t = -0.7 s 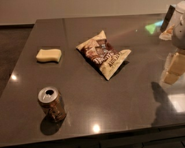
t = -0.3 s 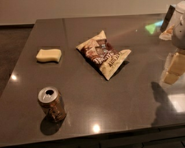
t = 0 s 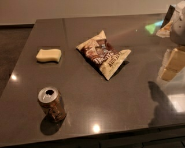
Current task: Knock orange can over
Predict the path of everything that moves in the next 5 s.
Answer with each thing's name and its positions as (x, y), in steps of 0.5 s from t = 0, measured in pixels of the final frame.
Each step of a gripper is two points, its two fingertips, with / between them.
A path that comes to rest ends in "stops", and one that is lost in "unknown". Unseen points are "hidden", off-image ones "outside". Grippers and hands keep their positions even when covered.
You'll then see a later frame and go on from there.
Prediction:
orange soda can: (52, 104) (52, 104) (52, 104) (52, 104) (52, 104) (52, 104) (52, 104) (54, 102) (58, 97) (64, 88) (73, 80)
robot gripper: (161, 82)/(157, 34) (140, 78)/(135, 29) (114, 85)/(109, 33) (89, 97)/(84, 44) (72, 110)/(62, 59) (66, 115)/(56, 66) (60, 120)/(49, 73) (56, 120)/(46, 78) (58, 109)/(52, 79) (62, 97)/(59, 74) (71, 89)/(67, 66)

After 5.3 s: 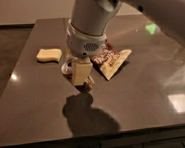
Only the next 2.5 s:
orange soda can: (77, 76) (77, 75) (76, 74) (75, 76) (73, 77) (72, 78)
robot gripper: (76, 85)/(71, 64) (75, 85)/(71, 64) (75, 84)/(71, 64) (73, 86)/(70, 66) (72, 87)/(69, 69) (71, 88)/(68, 70)

